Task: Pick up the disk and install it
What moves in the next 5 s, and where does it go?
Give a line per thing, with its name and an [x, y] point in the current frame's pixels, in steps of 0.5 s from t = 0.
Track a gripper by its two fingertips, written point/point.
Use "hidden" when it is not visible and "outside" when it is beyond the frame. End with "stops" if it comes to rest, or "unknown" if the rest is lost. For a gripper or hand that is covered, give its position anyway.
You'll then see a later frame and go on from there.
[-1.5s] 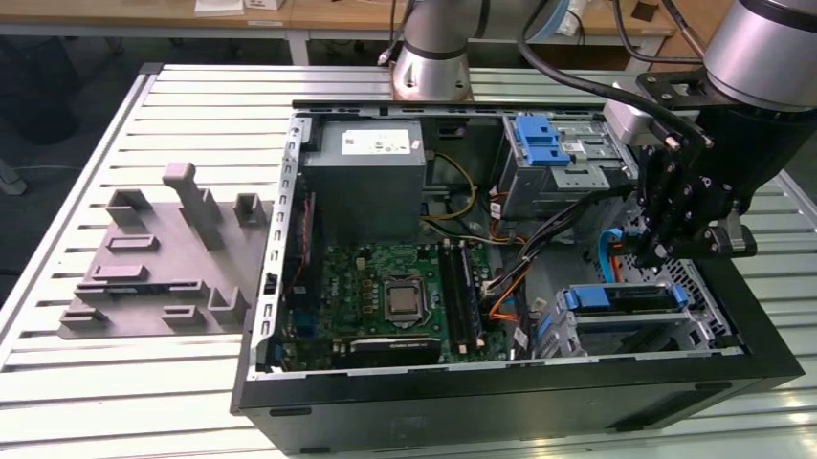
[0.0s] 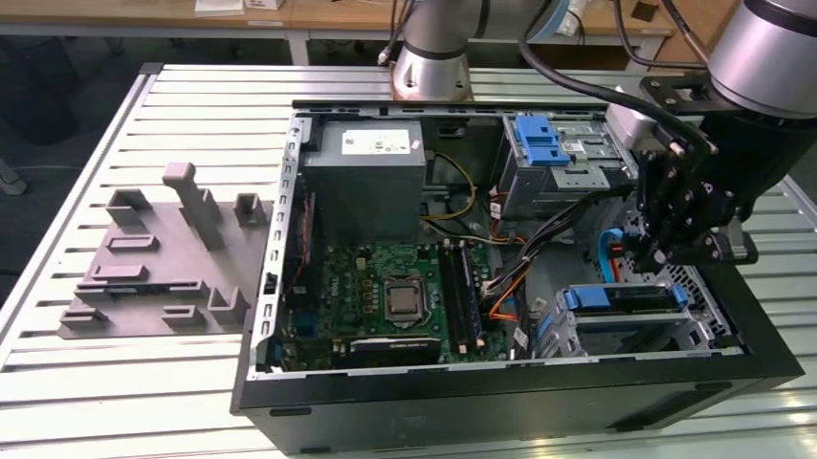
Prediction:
gripper: [643, 266]/[646, 272] [646, 275]/[649, 281] [644, 277]/[647, 283] [645, 280]/[648, 286] [646, 283]/[649, 289] stops

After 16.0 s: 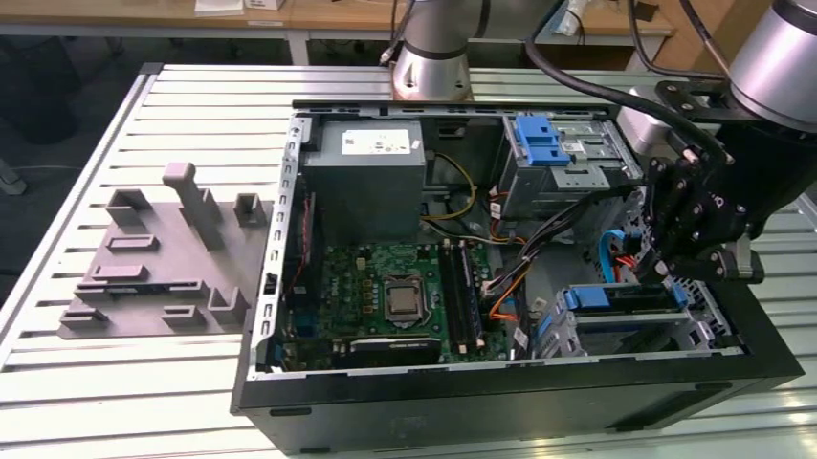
gripper: [646, 283]/[647, 283] [642, 283]/[642, 283] [649, 274]/[649, 275] [641, 272]/[641, 273] [629, 269]/[629, 269] [635, 257]/[635, 258] [629, 245]/[629, 246] [626, 238]/[626, 238] [628, 233]/[628, 234] [627, 235]/[627, 235] [622, 232]/[628, 244]

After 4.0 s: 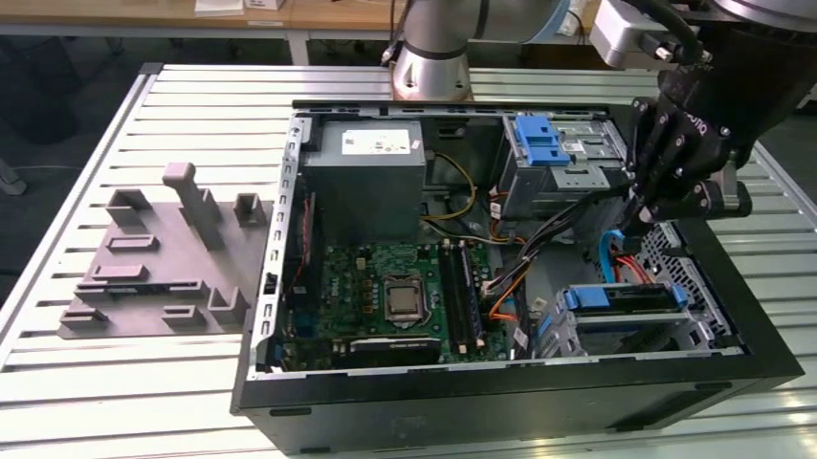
gripper: [628, 233]/[628, 234] [627, 235]/[627, 235] [622, 232]/[628, 244] [620, 231]/[627, 250] [617, 235]/[625, 253] [618, 241]/[622, 251] [618, 247]/[619, 248] [620, 250]/[620, 250] [618, 247]/[624, 260] stops

